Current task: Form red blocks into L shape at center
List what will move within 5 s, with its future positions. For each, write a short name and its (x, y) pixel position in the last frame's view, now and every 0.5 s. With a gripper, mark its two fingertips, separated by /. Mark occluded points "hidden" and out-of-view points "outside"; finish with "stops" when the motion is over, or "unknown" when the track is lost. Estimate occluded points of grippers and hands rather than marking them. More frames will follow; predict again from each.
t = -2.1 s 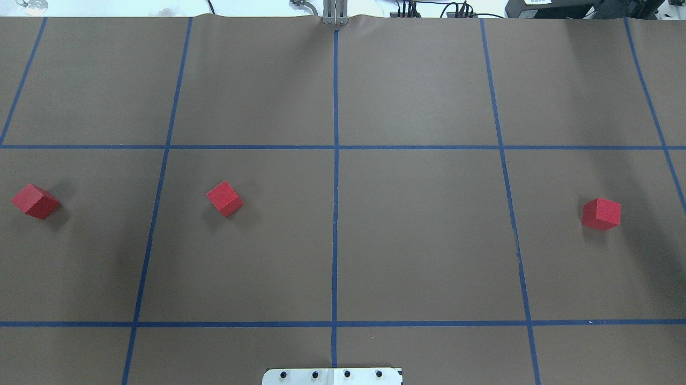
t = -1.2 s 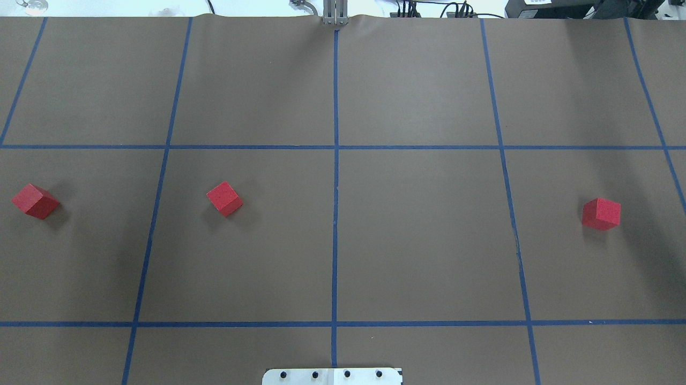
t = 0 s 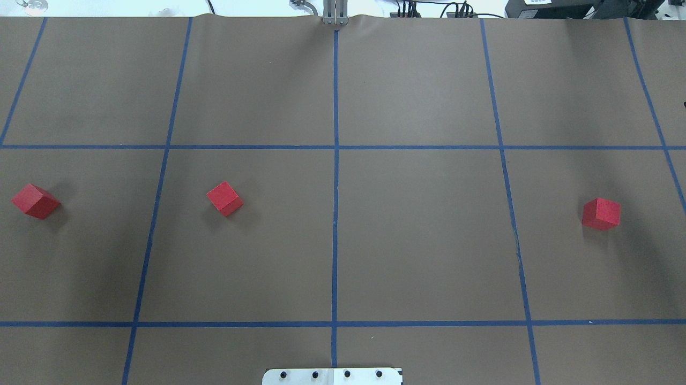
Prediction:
red block: (601, 214) (601, 214) (601, 214) (601, 214) (601, 214) (599, 214) (572, 207) (474, 179) (372, 192) (336, 206) (334, 215)
robot's right gripper: outside (640, 156)/(678, 147) (608, 184)/(648, 183) (592, 199)/(633, 207) (590, 209)/(632, 218) (587, 216)/(624, 223) (571, 212)/(593, 218) (456, 176)/(479, 183) (358, 193)/(382, 199) (323, 211)/(346, 214) (323, 221)/(346, 225)

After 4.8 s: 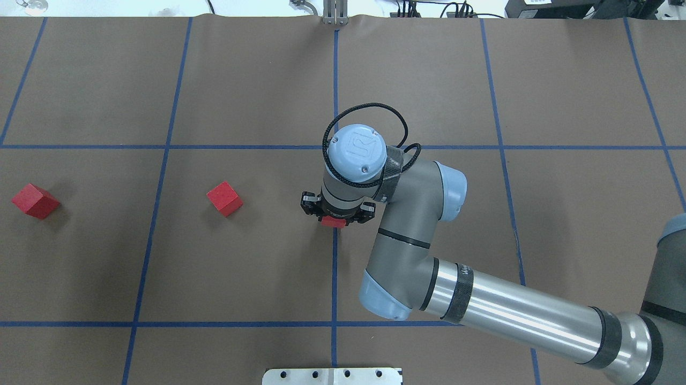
red block: (225, 199) (225, 199) (225, 199) (225, 199) (225, 199) (225, 199) (228, 199) (233, 200) (262, 188) (304, 174) (326, 188)
robot's left gripper: outside outside outside (19, 141)/(58, 130) (153, 166)/(190, 146) (206, 190)/(241, 168) (206, 204)/(240, 182) (219, 211)/(242, 195) (256, 196)/(277, 184) (300, 176)/(323, 170) (318, 192)/(341, 191)
robot's right gripper: (323, 218)/(346, 222) (324, 223)/(347, 227) (316, 220)/(354, 225) (359, 177)/(400, 188) (423, 141)/(464, 154) (442, 140)/(483, 150) (443, 140)/(484, 150) (443, 140)/(484, 151) (445, 137)/(486, 147) stops

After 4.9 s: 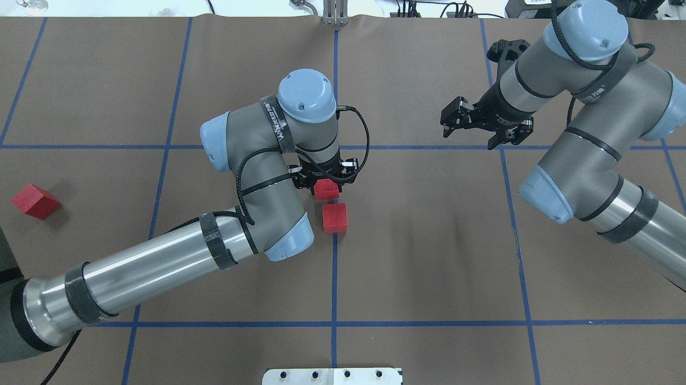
red block: (326, 187) (331, 193) (332, 195) stops
robot's left gripper: (317, 191)/(340, 188) (322, 196)/(345, 195) (323, 200)/(346, 198) (324, 204)/(347, 202) (324, 205)/(347, 203) (300, 189)/(340, 187) (186, 199)/(225, 204) (49, 185)/(84, 205) outside/(24, 200) (1, 174)/(29, 198) (7, 173)/(36, 195)

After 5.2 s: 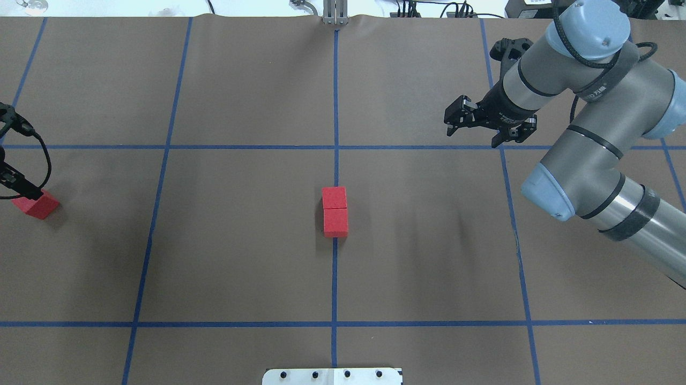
red block: (36, 201) (35, 200) (37, 199) (89, 190) (147, 184) (229, 190) (263, 181) (276, 185) (289, 190) (298, 195) (302, 196)
robot's left gripper: (10, 175)/(40, 197) (15, 180)/(43, 202) (22, 183)/(46, 201) (59, 182)/(76, 190) (142, 179)/(165, 179) (219, 190)/(240, 178) (253, 189)/(264, 170) (272, 197)/(279, 176) (280, 199)/(286, 178) (291, 206)/(292, 185) (296, 207)/(295, 186)

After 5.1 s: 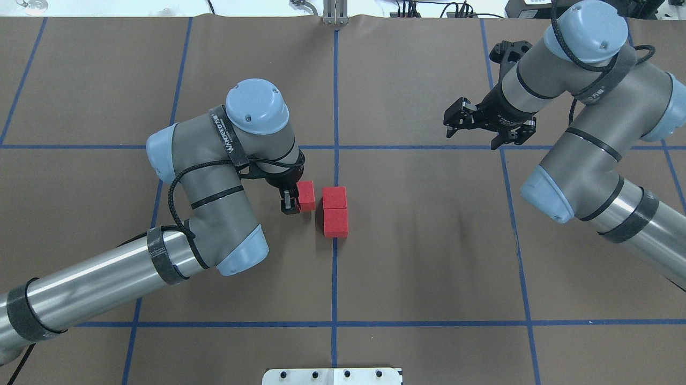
robot's left gripper: (297, 207)/(296, 186) (301, 212)/(300, 191) (304, 212)/(302, 191) (306, 214)/(305, 192) (308, 216)/(307, 195) (309, 217)/(307, 194) (309, 221)/(307, 184) (293, 214)/(299, 174) (168, 245)/(201, 210) (53, 203)/(97, 180) outside
robot's right gripper: (450, 135)/(490, 146) (450, 135)/(490, 146) (451, 136)/(492, 147) (452, 136)/(492, 147) (452, 136)/(492, 147) (452, 136)/(492, 147) (452, 136)/(492, 147) (458, 133)/(499, 143) (498, 125)/(539, 135) (586, 112)/(629, 120) (674, 117)/outside

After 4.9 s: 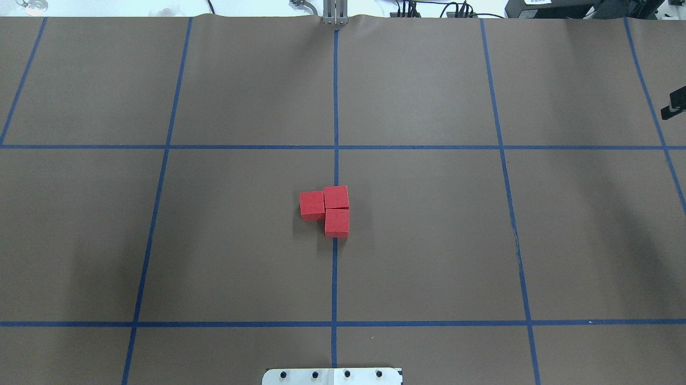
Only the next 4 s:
robot's right gripper: (666, 116)/outside outside outside outside (676, 95)/outside (679, 84)/outside (684, 88)/outside (679, 102)/outside (679, 105)/outside

